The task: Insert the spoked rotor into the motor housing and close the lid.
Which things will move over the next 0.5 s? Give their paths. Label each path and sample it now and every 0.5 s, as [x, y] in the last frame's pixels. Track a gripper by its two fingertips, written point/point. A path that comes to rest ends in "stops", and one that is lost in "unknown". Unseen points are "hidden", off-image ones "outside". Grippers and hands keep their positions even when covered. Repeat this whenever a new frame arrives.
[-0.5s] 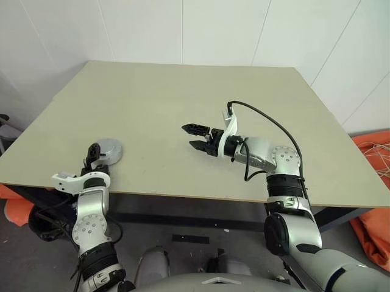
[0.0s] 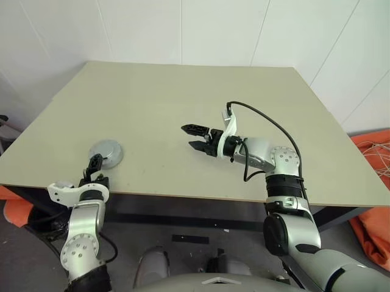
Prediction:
left gripper: [99, 155]/[100, 170] [130, 139]/[129, 145]
right gripper: [181, 128]/[188, 143] [188, 127]/[189, 129]

